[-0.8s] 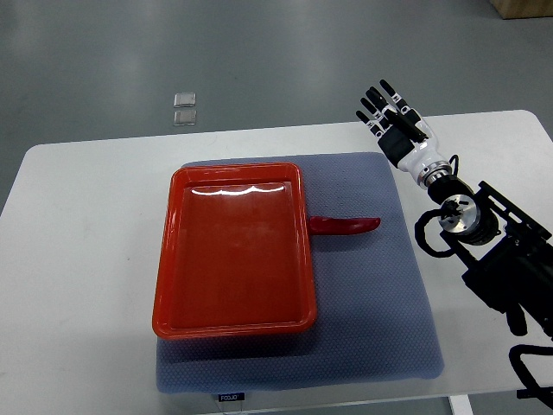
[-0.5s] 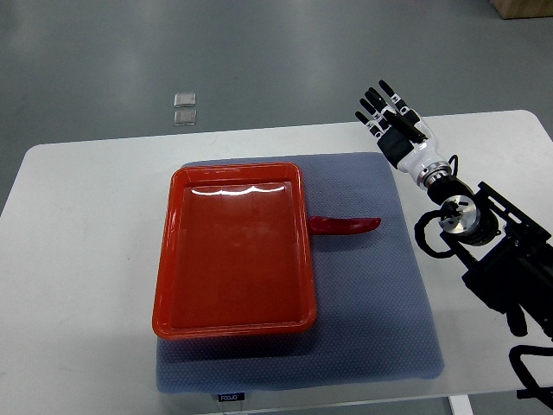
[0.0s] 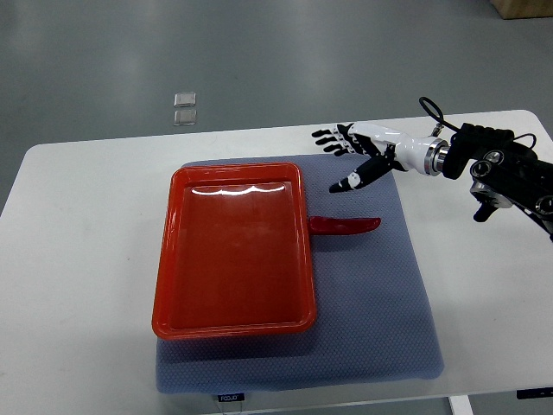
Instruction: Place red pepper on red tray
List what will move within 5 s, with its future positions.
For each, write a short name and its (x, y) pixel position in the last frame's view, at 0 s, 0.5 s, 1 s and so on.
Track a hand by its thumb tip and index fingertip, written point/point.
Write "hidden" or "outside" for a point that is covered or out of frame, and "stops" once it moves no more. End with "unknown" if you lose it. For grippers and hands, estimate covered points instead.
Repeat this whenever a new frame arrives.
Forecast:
red pepper: (344, 226) (344, 226) (344, 226) (343, 226) (341, 214) (337, 184) (334, 155) (255, 198) (232, 221) (242, 233) (243, 235)
black and white robot hand: (331, 189)/(313, 134) (348, 216)/(316, 169) (342, 225)/(314, 185) (336, 234)/(312, 201) (331, 227)/(310, 200) (328, 197)/(309, 173) (326, 167)/(308, 146) (248, 210)/(230, 191) (224, 233)/(208, 215) (228, 244)/(204, 201) (296, 178)/(277, 135)

